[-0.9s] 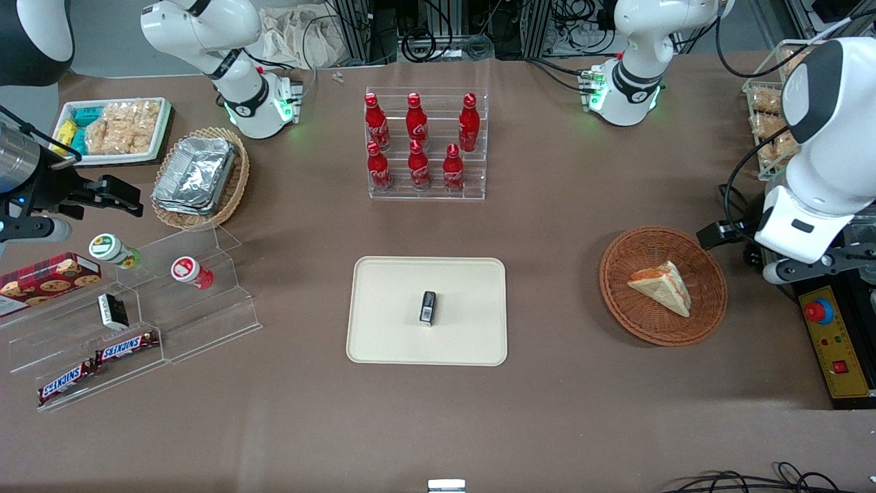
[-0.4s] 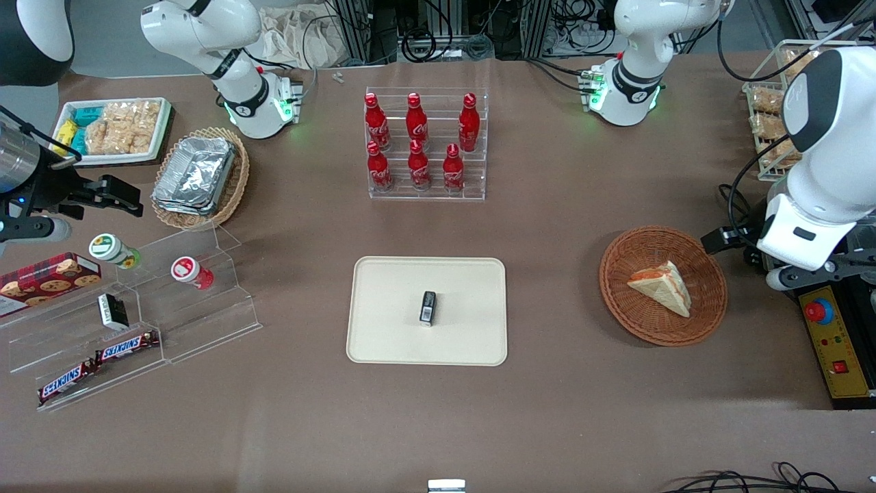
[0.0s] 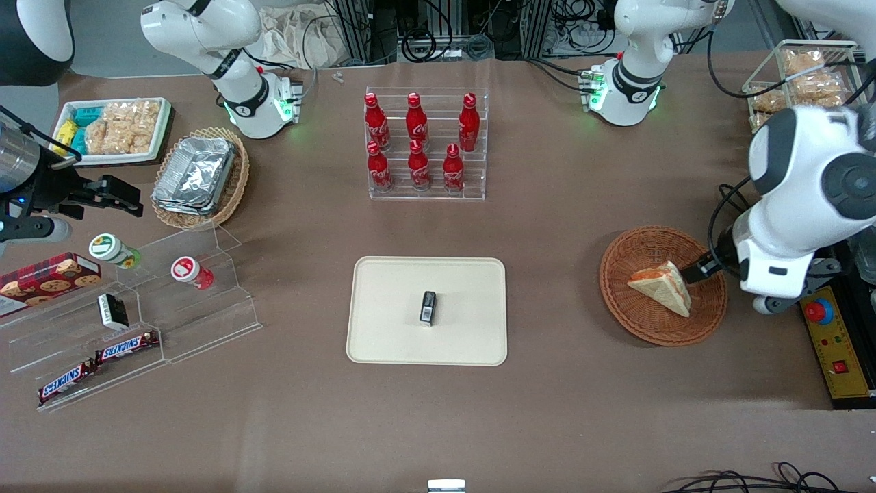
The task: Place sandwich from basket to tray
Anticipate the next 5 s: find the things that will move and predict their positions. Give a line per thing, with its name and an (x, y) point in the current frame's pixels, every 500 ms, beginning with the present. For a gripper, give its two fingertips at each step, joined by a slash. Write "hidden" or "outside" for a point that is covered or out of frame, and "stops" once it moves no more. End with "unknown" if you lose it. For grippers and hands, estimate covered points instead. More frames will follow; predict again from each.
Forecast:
triangular sandwich: (664, 286) (664, 286) (664, 286) (665, 287) (673, 290) (702, 282) (673, 275) hidden hidden hidden (486, 318)
gripper: (693, 281)/(730, 254) (685, 294)/(706, 262) (669, 293)/(686, 262) (662, 295)/(676, 268) (674, 295)/(680, 284) (710, 284)/(716, 277) (651, 272)/(661, 270) (517, 298)/(526, 298) (493, 314)/(501, 314) (482, 314)/(497, 315) (486, 326)/(528, 327)

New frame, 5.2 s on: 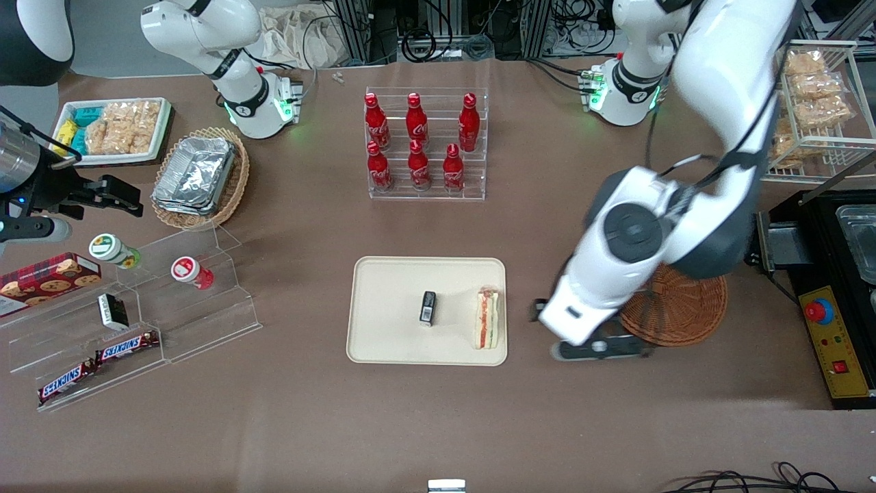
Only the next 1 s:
gripper: (546, 328)/(593, 324) (645, 279)/(695, 265) (738, 250)/(792, 243)

